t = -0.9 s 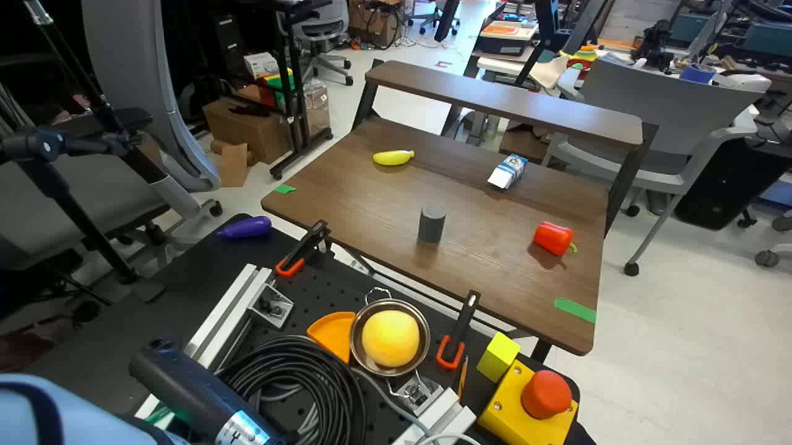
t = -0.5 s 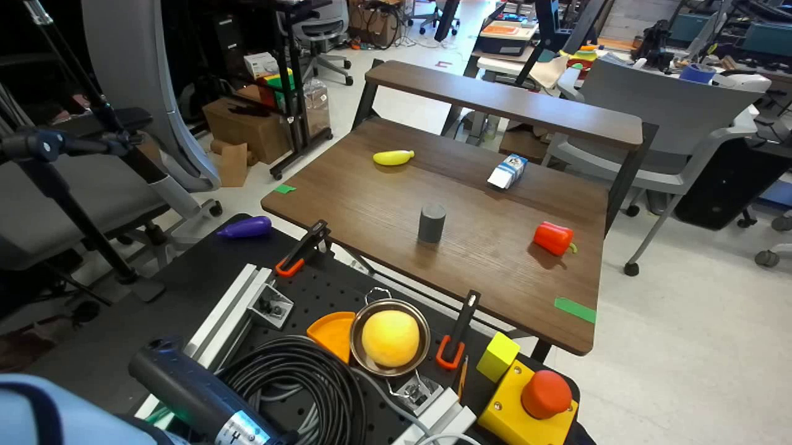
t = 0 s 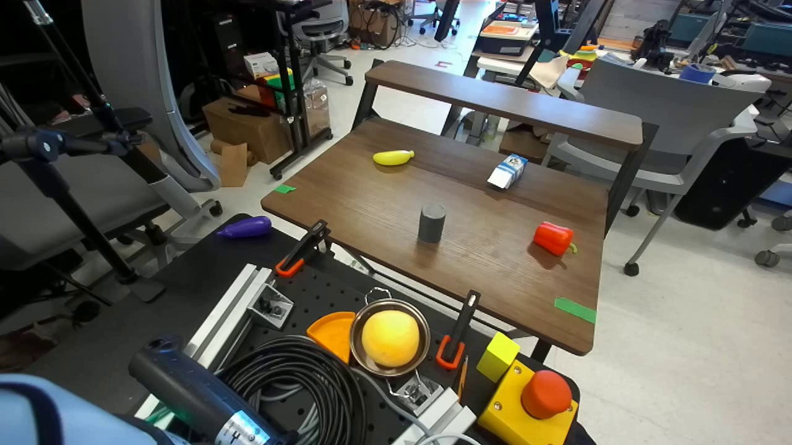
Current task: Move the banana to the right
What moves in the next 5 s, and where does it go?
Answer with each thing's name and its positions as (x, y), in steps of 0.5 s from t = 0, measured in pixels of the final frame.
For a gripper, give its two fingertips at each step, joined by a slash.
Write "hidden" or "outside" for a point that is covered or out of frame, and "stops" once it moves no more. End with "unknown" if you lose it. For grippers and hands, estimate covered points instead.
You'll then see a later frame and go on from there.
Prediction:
yellow toy banana: (394, 157) (394, 157) (394, 157) (394, 157) (394, 157) (394, 157) (394, 157) (394, 157) (394, 153) (399, 150) (429, 159)
gripper: (519, 81)/(445, 43) (498, 80)/(434, 40) (473, 84)/(431, 48) (436, 119)/(406, 90) (418, 141)/(393, 116) (414, 156)/(392, 132) (403, 163)/(384, 139) (404, 168)/(388, 148) (406, 164)/(400, 156) (409, 161)/(403, 155) (436, 171)/(430, 165)

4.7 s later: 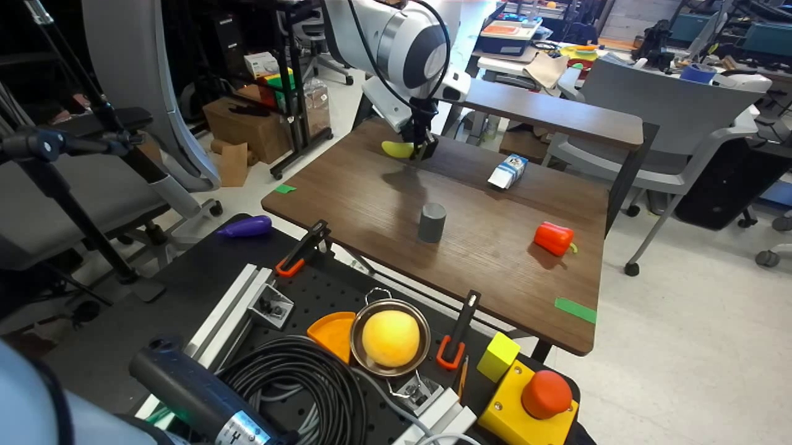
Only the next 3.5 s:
yellow toy banana: (401, 150) (444, 164) (487, 178) (497, 190) (485, 201) (478, 207) stops
gripper: (414, 161)/(408, 155) (451, 175)/(444, 169) (503, 190)/(496, 181) (516, 209)/(510, 200) (494, 220)/(488, 212) (498, 221)/(486, 206) (504, 218)/(482, 191) (496, 186)/(469, 158)

